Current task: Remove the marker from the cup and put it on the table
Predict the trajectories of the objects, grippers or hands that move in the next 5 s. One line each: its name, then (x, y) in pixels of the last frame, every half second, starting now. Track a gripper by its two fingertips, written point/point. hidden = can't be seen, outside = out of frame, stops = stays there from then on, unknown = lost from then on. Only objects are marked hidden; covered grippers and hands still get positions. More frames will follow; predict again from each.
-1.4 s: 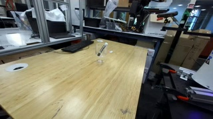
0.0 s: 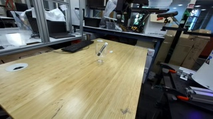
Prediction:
gripper: (125, 26)/(119, 24) (101, 27)/(91, 26) (100, 26)/(88, 27) (105, 25)/(97, 26) (105, 28)/(100, 29) (100, 32)/(95, 33) (98, 37)/(91, 39) (104, 38)/(97, 40) (106, 40)/(97, 40) (106, 42)/(98, 42) (107, 45)/(103, 45)

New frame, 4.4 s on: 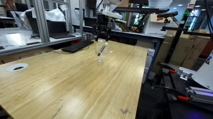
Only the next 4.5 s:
black and white marker: (103, 49) (103, 49) (103, 49) (103, 46) (109, 43) (114, 42) (111, 51) (110, 56) (111, 57) (112, 57)
gripper: (106, 41)/(97, 41) (107, 45)/(102, 45) (107, 44)/(104, 45) (105, 39)/(103, 39) (115, 26)/(113, 25) (117, 39)/(115, 39) (115, 51)/(114, 51) (113, 58)/(112, 58) (116, 56)/(110, 57) (122, 49)/(115, 50)

